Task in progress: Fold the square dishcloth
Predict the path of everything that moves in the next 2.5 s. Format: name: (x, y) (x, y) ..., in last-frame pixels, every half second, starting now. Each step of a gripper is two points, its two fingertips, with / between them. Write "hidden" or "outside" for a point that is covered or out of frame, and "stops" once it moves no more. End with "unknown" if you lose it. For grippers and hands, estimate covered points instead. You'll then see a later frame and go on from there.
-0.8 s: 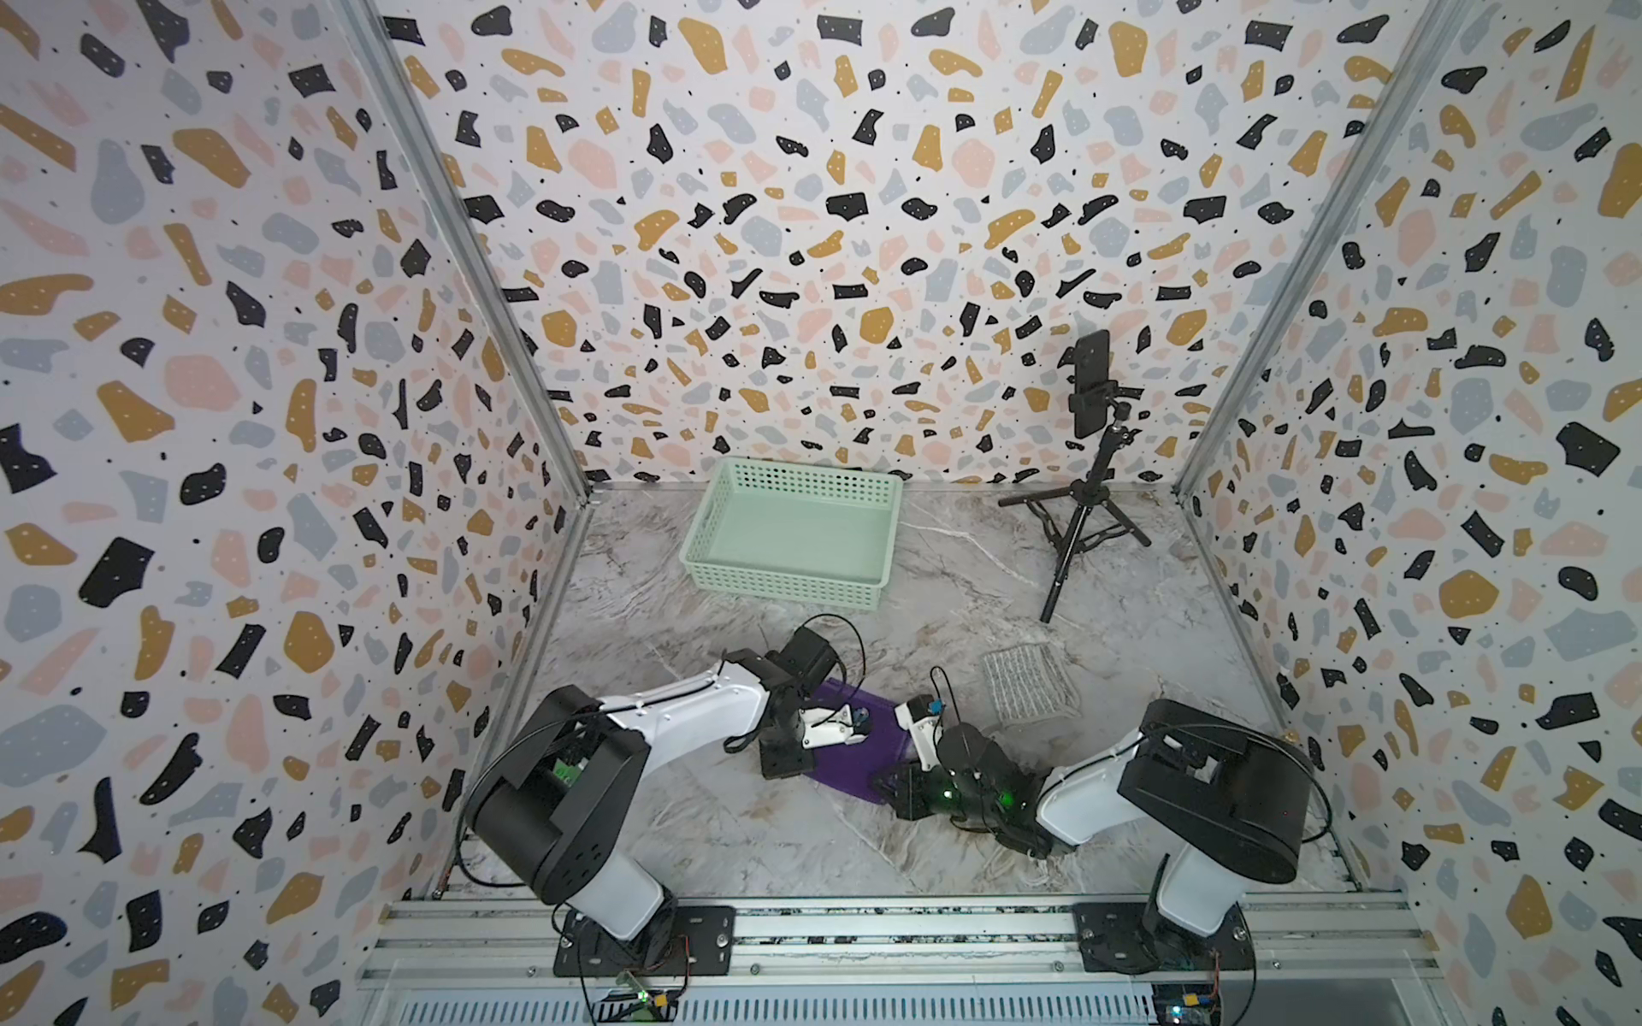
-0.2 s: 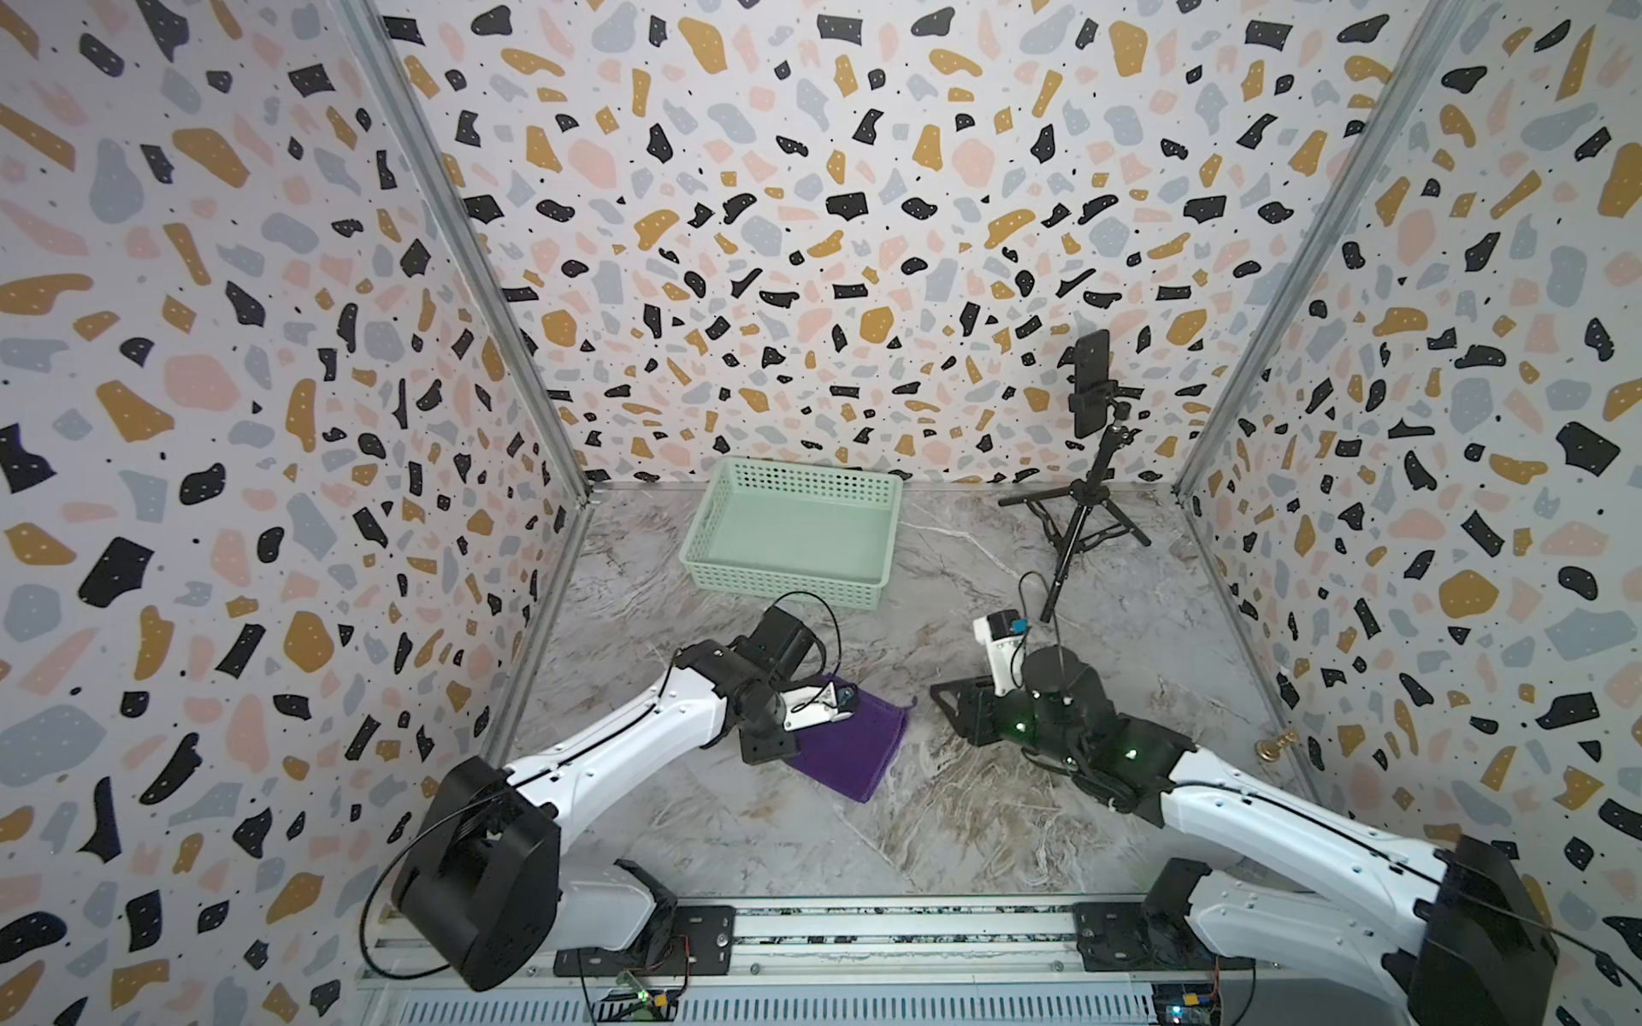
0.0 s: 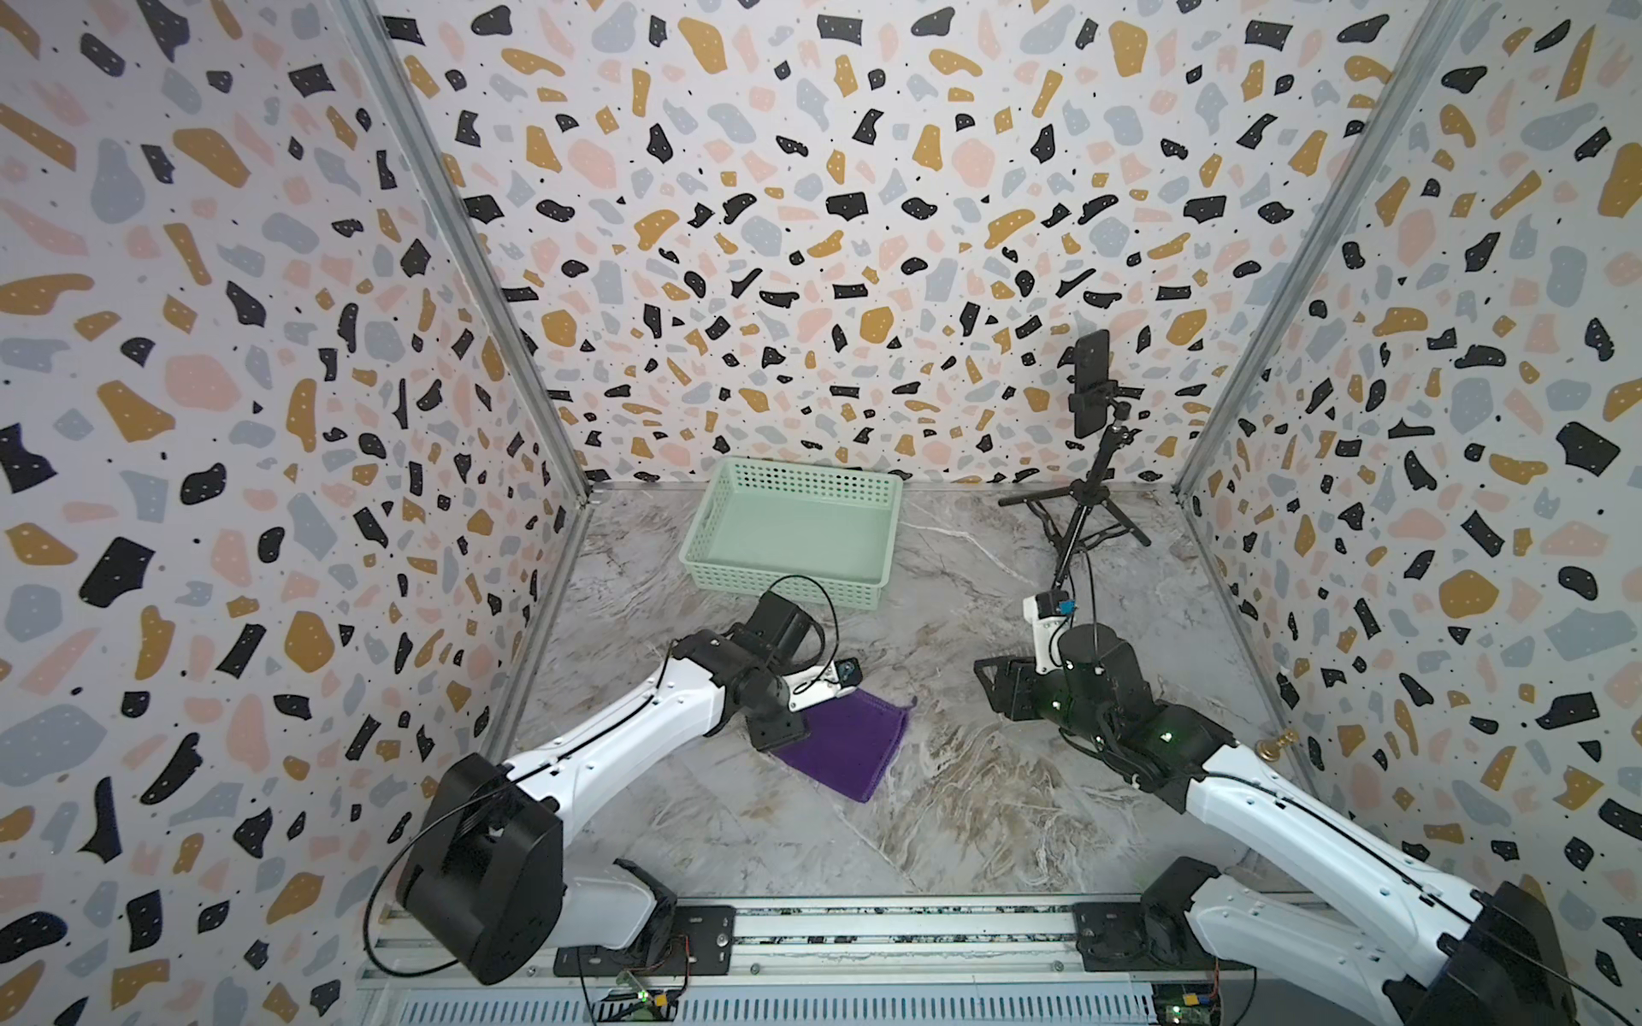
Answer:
robot's left gripper: (783, 690)/(795, 732) (678, 645)/(728, 667) (671, 652)/(725, 664) (677, 638)/(731, 646) stops
robot's right gripper: (973, 668)/(1007, 666) (1087, 637)/(1163, 647) (1136, 672)/(1209, 693) (1095, 645)/(1162, 652) (1092, 632)/(1157, 637) (1091, 632)/(1156, 637)

